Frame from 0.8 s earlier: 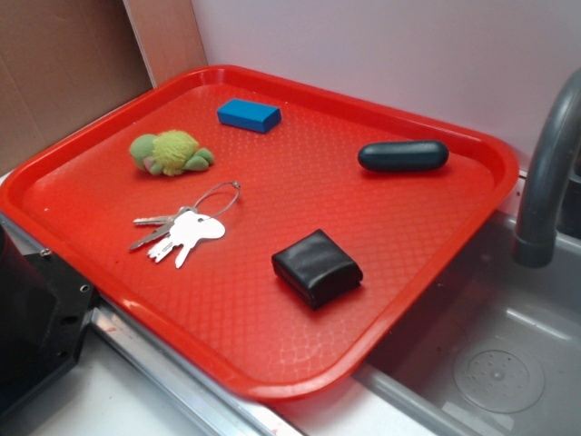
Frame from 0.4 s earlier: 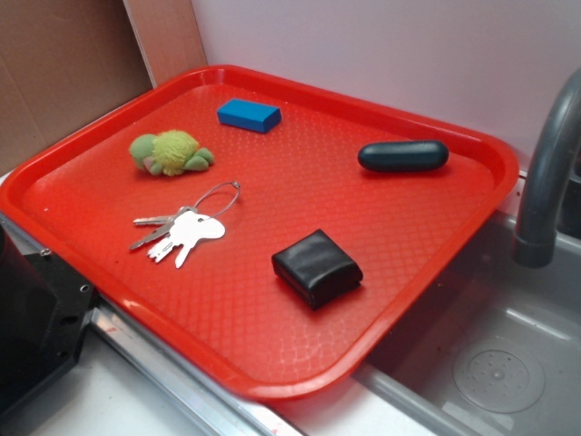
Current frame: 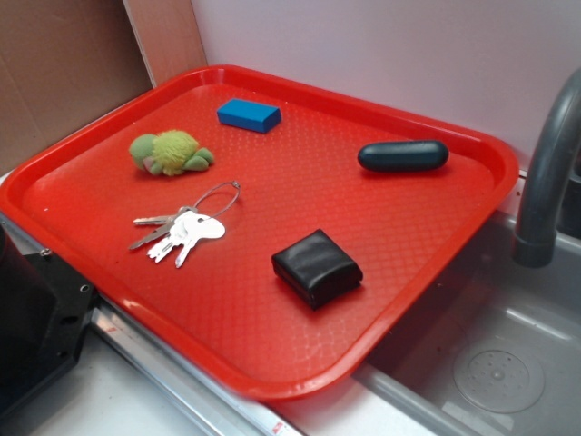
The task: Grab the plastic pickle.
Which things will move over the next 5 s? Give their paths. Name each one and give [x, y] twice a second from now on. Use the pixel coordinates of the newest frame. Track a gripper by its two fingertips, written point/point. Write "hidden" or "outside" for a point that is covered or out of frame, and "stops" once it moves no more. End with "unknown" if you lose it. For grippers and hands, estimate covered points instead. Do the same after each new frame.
dark green plastic pickle: [403, 156] [403, 156] [403, 156] [403, 156] [403, 156] [403, 156] [403, 156] [404, 157] [404, 134] [316, 31] hidden
robot's right gripper: outside [260, 5]/[302, 24] [325, 66]/[356, 101] [319, 59]/[351, 96] [362, 63]/[384, 106] [396, 118]/[417, 159] [371, 142]/[390, 182] [361, 158]/[375, 188] [363, 155]/[374, 179] [284, 48]/[316, 65] outside

